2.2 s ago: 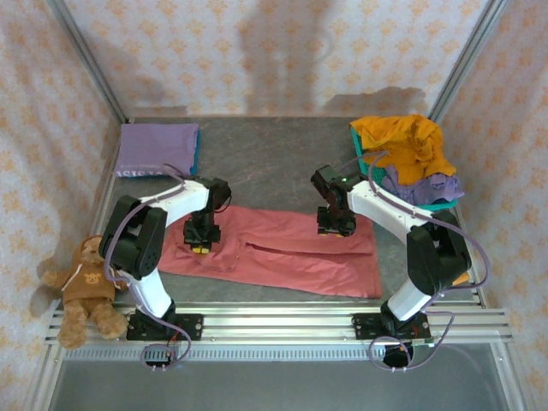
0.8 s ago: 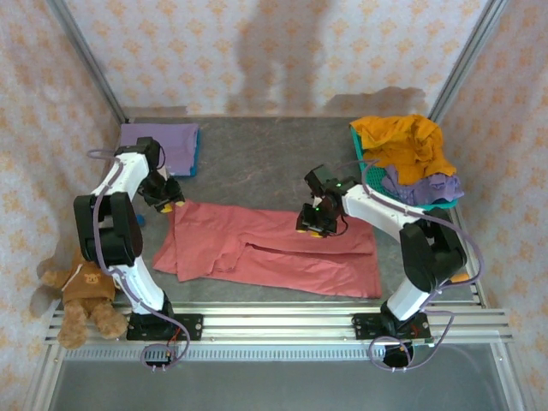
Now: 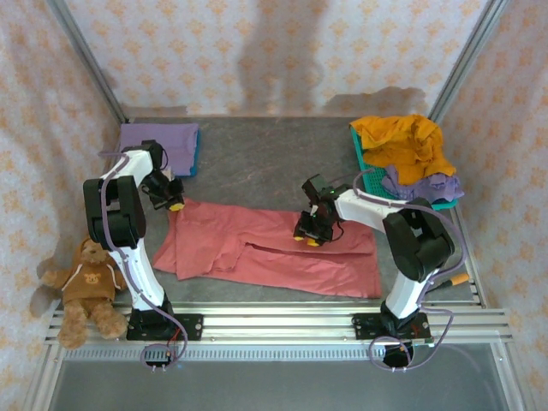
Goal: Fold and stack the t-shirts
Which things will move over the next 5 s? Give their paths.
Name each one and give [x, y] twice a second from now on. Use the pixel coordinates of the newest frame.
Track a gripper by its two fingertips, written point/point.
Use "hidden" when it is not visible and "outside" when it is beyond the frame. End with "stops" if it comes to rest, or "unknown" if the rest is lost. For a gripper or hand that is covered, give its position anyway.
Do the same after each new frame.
coral red t-shirt: [267, 248] [266, 247] [266, 246] [269, 247] [269, 247] [269, 247] [273, 238] [278, 228] [281, 222] [287, 219] [296, 215]
robot's left gripper: [180, 208]/[180, 208] [177, 195]/[178, 195] [175, 194]/[177, 193] [166, 194]/[177, 190] [188, 211]/[202, 207] [203, 232]/[216, 226] [216, 198]/[229, 193] [227, 168]/[240, 163] [224, 196]/[237, 190] [234, 186]/[246, 180] [256, 160]/[268, 155]
robot's right gripper: [298, 238]/[308, 242] [300, 240]/[309, 244] [300, 240]/[309, 244] [303, 241]/[313, 244] [300, 229]/[310, 233] [300, 234]/[310, 237] [309, 228]/[318, 231] [312, 230]/[322, 233] [312, 230]/[322, 234] [316, 238]/[326, 241] [314, 239]/[324, 243]

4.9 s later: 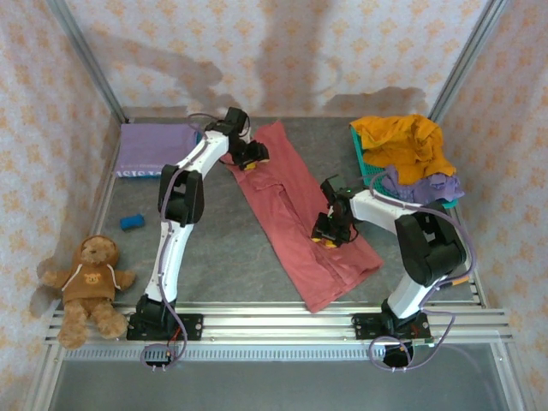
coral red t-shirt: [297, 215] [291, 216] [287, 214] [287, 211] [285, 210] [282, 210] stops
robot's left gripper: [253, 165]/[265, 160] [249, 164]/[261, 158] [244, 171]/[257, 165] [252, 159]/[264, 152] [250, 150]/[262, 142] [255, 152]/[268, 143] [263, 164]/[276, 156] [258, 156]/[272, 148] [231, 219]/[247, 213] [224, 265]/[239, 258] [219, 277]/[234, 270]
robot's right gripper: [316, 240]/[326, 244] [305, 244]/[314, 248] [291, 239]/[299, 246] [297, 237]/[306, 248] [286, 236]/[297, 249] [299, 240]/[309, 254] [298, 247]/[308, 263] [302, 233]/[314, 247] [324, 269]/[336, 275] [297, 270]/[307, 274] [267, 285]/[275, 287]

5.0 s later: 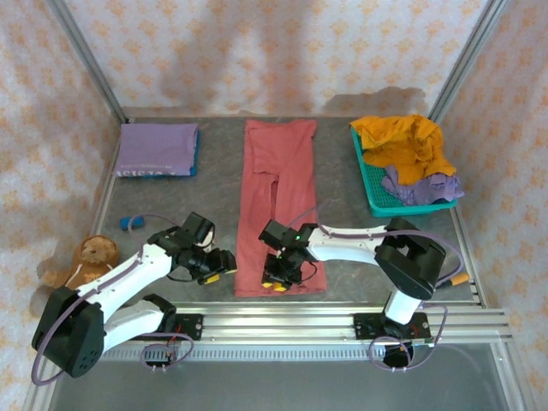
coral red t-shirt: [279, 210] [279, 210] [279, 210] [279, 210] [280, 210] [280, 210] [280, 210] [280, 210] [280, 207] [279, 195] [279, 184]
robot's left gripper: [219, 277]/[234, 270] [217, 279]/[232, 272] [216, 281]/[232, 273] [225, 277]/[239, 270] [237, 283]/[247, 277] [241, 286]/[245, 284] [245, 284]/[245, 284] [244, 285]/[245, 285] [243, 285]/[243, 285] [250, 271]/[250, 271] [246, 206]/[246, 206]
robot's right gripper: [267, 285]/[275, 287] [269, 285]/[269, 285] [276, 282]/[276, 282] [279, 288]/[279, 288] [279, 288]/[279, 288] [279, 288]/[279, 288] [298, 268]/[307, 271] [324, 287]/[335, 291] [322, 285]/[329, 287] [321, 272]/[321, 272] [317, 216]/[317, 216]

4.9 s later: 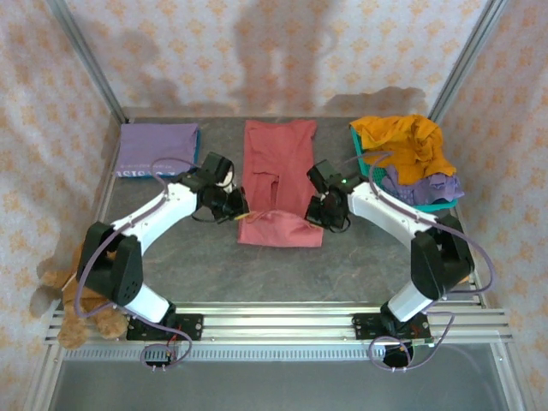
coral red t-shirt: [279, 186] [279, 176] [278, 174] [278, 172] [278, 171] [277, 173] [280, 193] [283, 209] [286, 214] [289, 220] [288, 222]
robot's left gripper: [247, 213]/[247, 213] [242, 185]/[242, 184] [241, 178]/[241, 178] [233, 172]/[242, 166] [234, 174]/[243, 168] [245, 205]/[254, 199] [242, 221]/[253, 216] [236, 261]/[249, 256] [233, 267]/[243, 263] [235, 276]/[244, 272] [244, 273]/[244, 273]
robot's right gripper: [317, 224]/[317, 224] [316, 185]/[316, 185] [314, 177]/[314, 177] [312, 167]/[323, 172] [308, 171]/[319, 177] [299, 199]/[309, 205] [302, 224]/[313, 230] [317, 267]/[329, 273] [327, 277]/[337, 283] [326, 279]/[334, 283] [326, 282]/[326, 282]

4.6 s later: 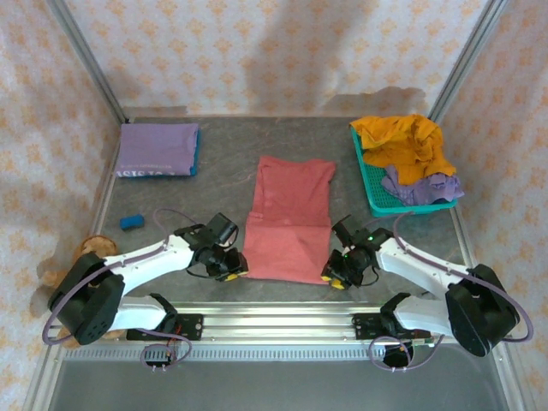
coral red t-shirt: [289, 221] [288, 222] [287, 223] [286, 224] [286, 227] [286, 229] [286, 224] [286, 216] [286, 208] [286, 208] [284, 214]
robot's left gripper: [237, 275]/[245, 272] [244, 273]/[244, 273] [239, 286]/[239, 286] [253, 245]/[253, 245] [238, 254]/[238, 254] [241, 253]/[241, 253] [242, 229]/[242, 229] [241, 196]/[242, 196] [240, 188]/[246, 184] [240, 181]/[249, 174] [253, 202]/[264, 196]
robot's right gripper: [326, 279]/[333, 283] [326, 282]/[326, 282] [327, 289]/[327, 289] [328, 264]/[328, 264] [334, 261]/[334, 261] [336, 262]/[336, 262] [334, 232]/[334, 232] [324, 193]/[324, 193] [313, 175]/[320, 180] [315, 167]/[326, 173] [310, 208]/[320, 213]

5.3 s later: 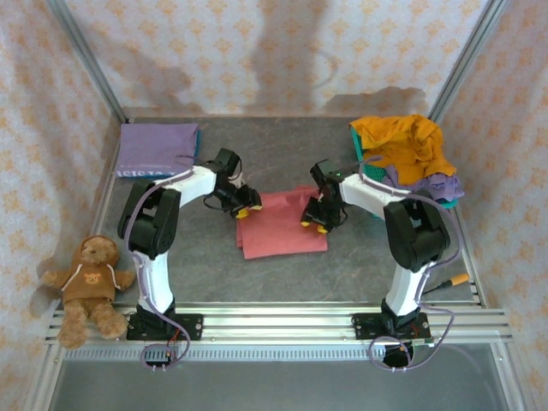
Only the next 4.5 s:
coral red t-shirt: [281, 223] [280, 228] [280, 228] [280, 229] [281, 230] stops
robot's left gripper: [248, 214]/[260, 208] [237, 223]/[250, 218] [232, 244]/[244, 239] [249, 238]/[251, 236] [253, 232]/[254, 232] [254, 244]/[256, 242] [243, 227]/[253, 222] [272, 188]/[279, 184] [290, 188]/[296, 184] [302, 194]/[306, 191]
robot's right gripper: [306, 224]/[318, 229] [321, 220]/[330, 224] [318, 231]/[326, 235] [316, 234]/[324, 238] [314, 237]/[322, 242] [314, 239]/[324, 245] [316, 203]/[326, 206] [311, 201]/[319, 204] [312, 202]/[312, 202] [313, 200]/[313, 200]

